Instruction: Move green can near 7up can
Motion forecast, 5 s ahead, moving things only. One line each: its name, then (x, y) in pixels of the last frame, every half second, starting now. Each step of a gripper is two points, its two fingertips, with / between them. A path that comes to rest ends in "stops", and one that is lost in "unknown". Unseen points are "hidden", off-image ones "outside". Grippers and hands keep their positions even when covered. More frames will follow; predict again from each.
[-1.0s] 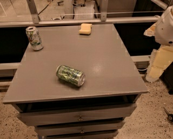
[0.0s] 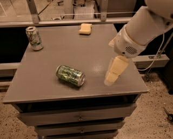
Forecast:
green can: (71, 75) (70, 75) (69, 74) (69, 72) (68, 71) (72, 66) (77, 60) (75, 58) (74, 53) (69, 46) (62, 43)
robot gripper: (108, 83)/(109, 44) (85, 89)/(90, 57) (71, 90)/(76, 69) (71, 86)/(75, 68) (71, 82)/(74, 68) (75, 77)/(78, 62) (80, 71)/(82, 56) (79, 69)/(81, 55) (77, 65)/(80, 51) (72, 57)/(75, 44) (65, 52)/(68, 40)

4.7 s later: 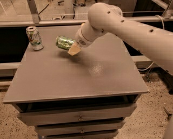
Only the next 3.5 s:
green can: (68, 44) (60, 42) (54, 42) (52, 43) (51, 45) stops
robot gripper: (70, 54)/(74, 41) (63, 51)/(66, 39) (57, 51)/(60, 39) (55, 52)/(58, 40) (54, 54)/(57, 40) (55, 57)/(60, 35) (58, 56)/(65, 30) (64, 59)/(74, 30)

